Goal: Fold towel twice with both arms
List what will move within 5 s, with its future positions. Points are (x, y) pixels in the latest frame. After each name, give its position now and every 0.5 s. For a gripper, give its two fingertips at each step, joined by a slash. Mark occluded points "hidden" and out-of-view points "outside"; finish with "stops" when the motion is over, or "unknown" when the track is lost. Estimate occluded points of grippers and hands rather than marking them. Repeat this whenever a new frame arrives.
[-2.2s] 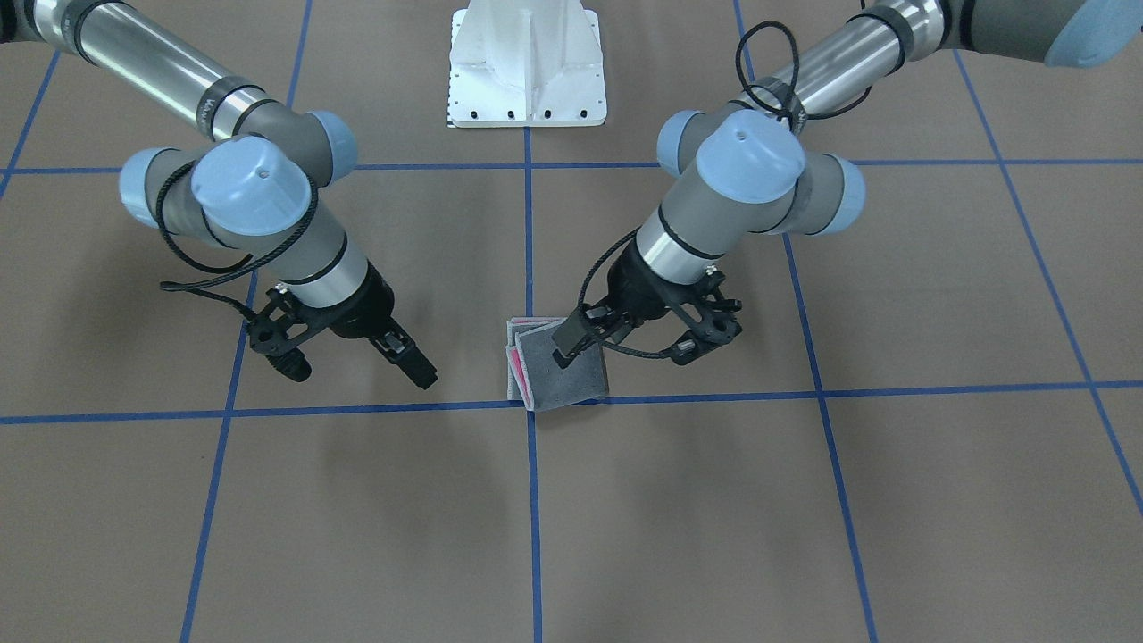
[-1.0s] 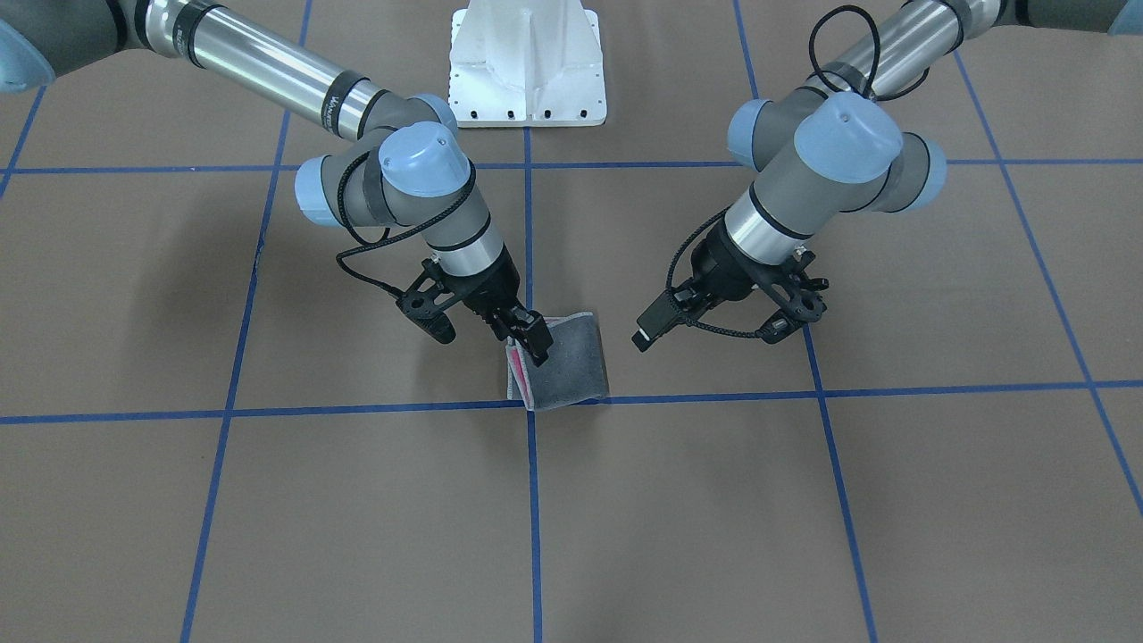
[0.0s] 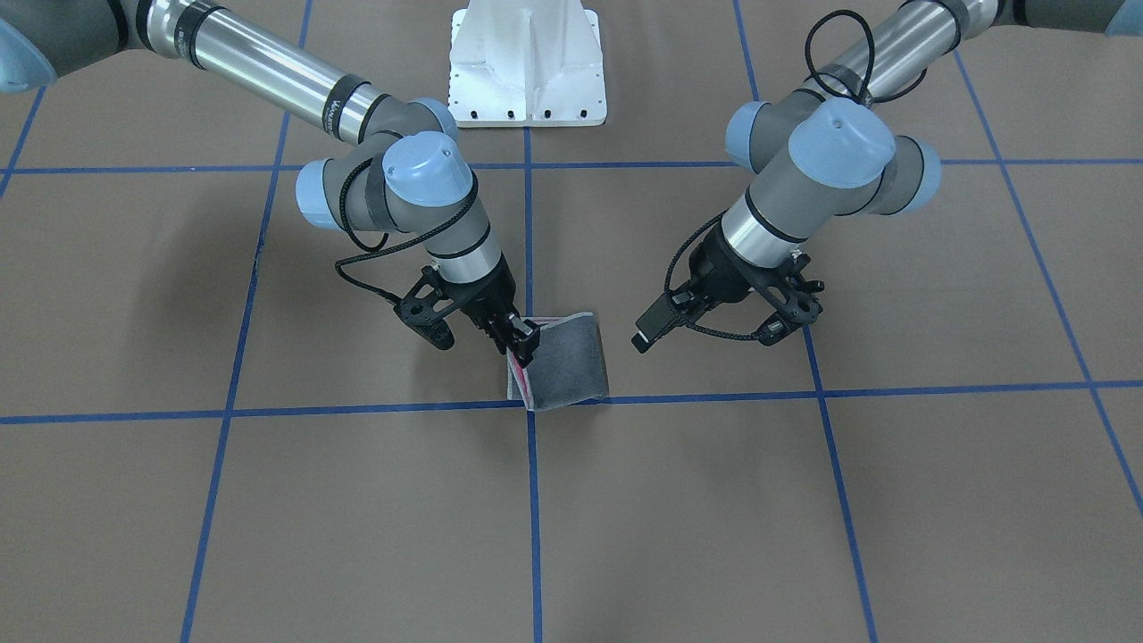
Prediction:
robot's right gripper: (527, 366)/(508, 353) (525, 365)/(508, 353) (519, 360)/(512, 355) (518, 351)/(518, 351) (517, 343)/(517, 343) (510, 336)/(510, 336) (517, 327)/(517, 327) (516, 326)/(514, 325) (523, 330)/(503, 317) (542, 324)/(506, 294) (550, 315)/(526, 288)

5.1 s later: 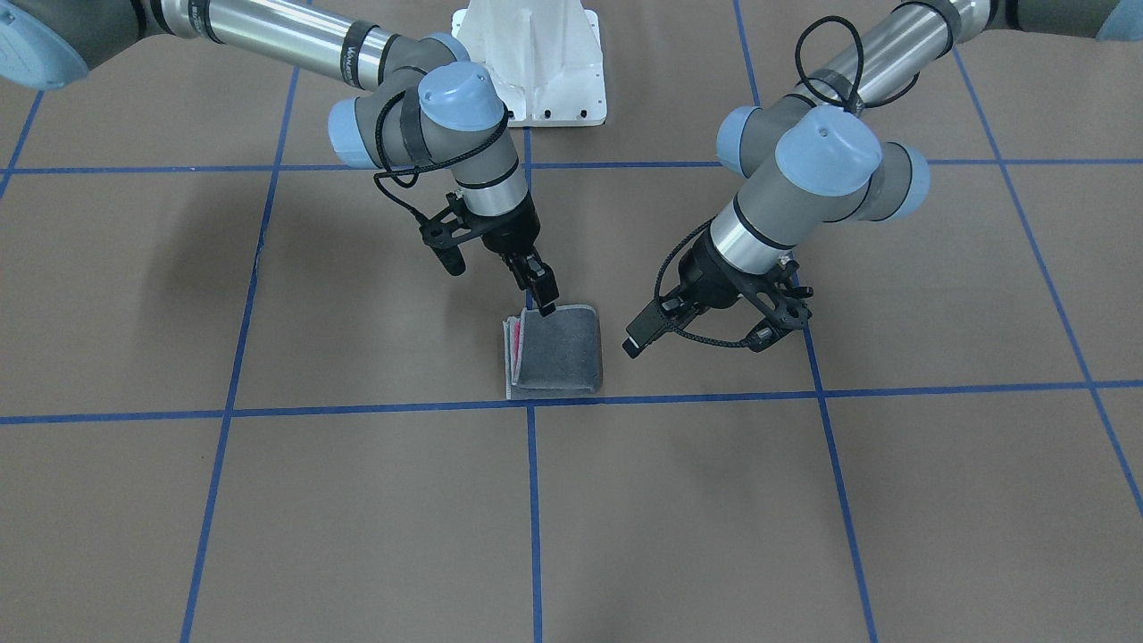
robot's right gripper: (548, 315)/(528, 290) (542, 323)/(526, 301) (539, 329)/(522, 306) (544, 333)/(526, 310) stops

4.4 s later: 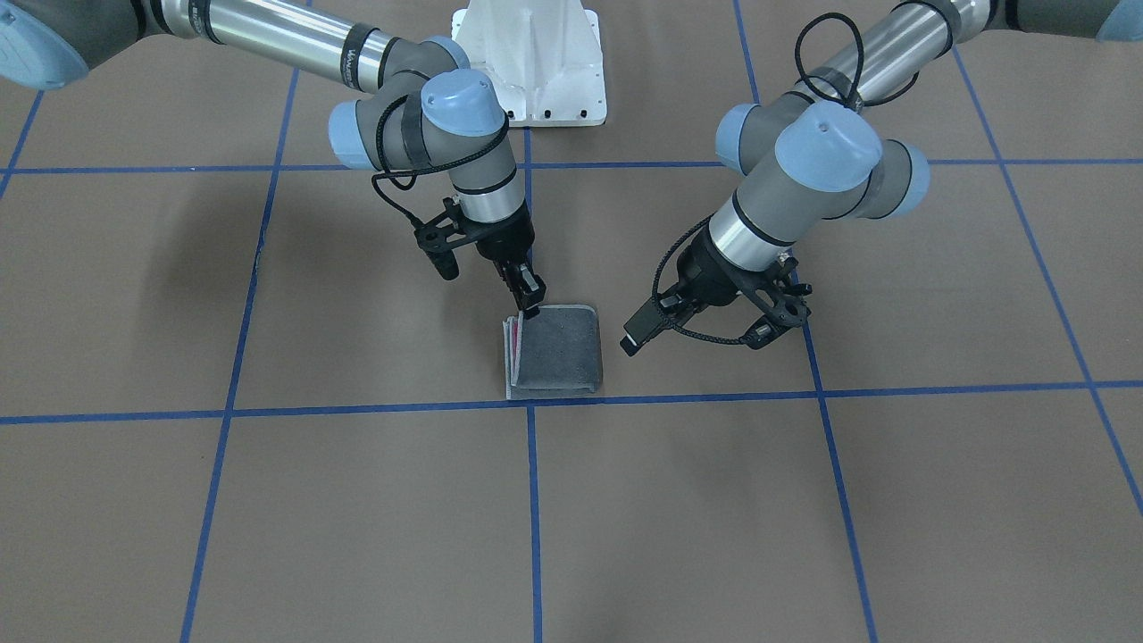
folded gray towel with pink inside: (554, 352) (552, 352) (551, 352) (549, 352) (544, 352) (538, 352) stops
robot's left gripper: (671, 326)/(627, 349) (670, 326)/(627, 349) (666, 327)/(623, 351) (666, 327)/(622, 351) (664, 327)/(620, 351) (663, 327)/(620, 350) (663, 327)/(620, 351) (663, 327)/(620, 351) (665, 327)/(621, 351) (720, 342)/(675, 363) (893, 335)/(833, 338)
robot's right gripper: (533, 318)/(528, 312) (530, 317)/(529, 316) (525, 320)/(524, 319) (520, 322)/(520, 321) (511, 319)/(511, 318) (504, 324)/(504, 323) (495, 331)/(495, 330) (486, 346)/(478, 336) (482, 362)/(450, 327) (425, 385)/(382, 351) (294, 400)/(240, 373)

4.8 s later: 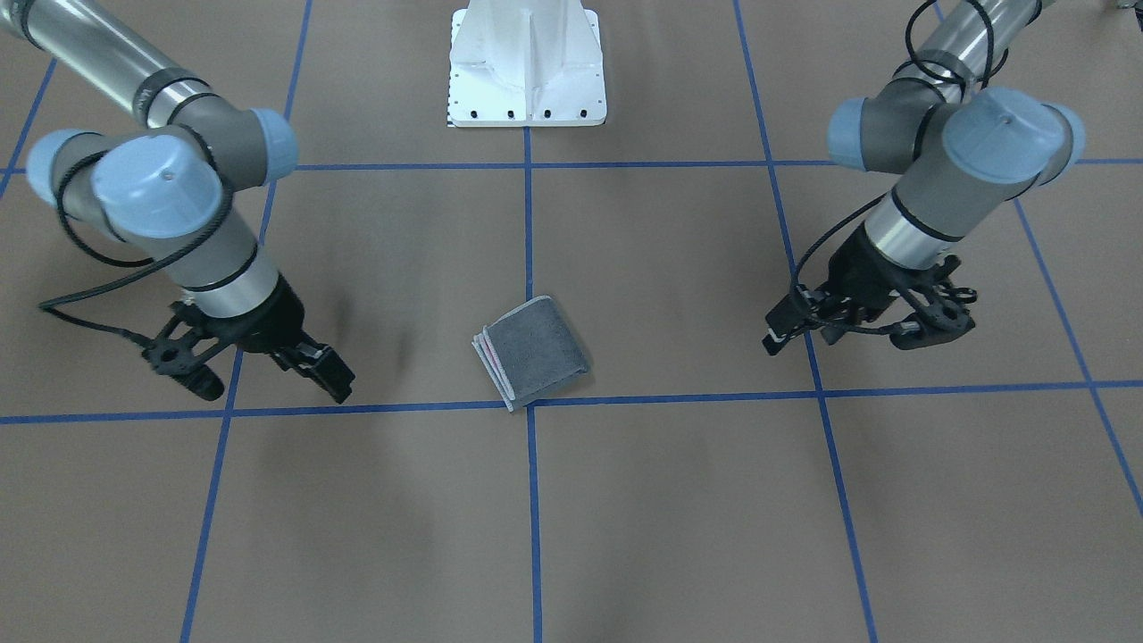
robot's left gripper: (821, 341)/(768, 350) (1023, 314)/(952, 308) outside/(1069, 260) outside/(1111, 227) outside/(1120, 216) outside/(1141, 225) outside outside stops
robot's right gripper: (348, 398)/(297, 367) (157, 393)/(95, 377) outside outside outside outside outside outside stops

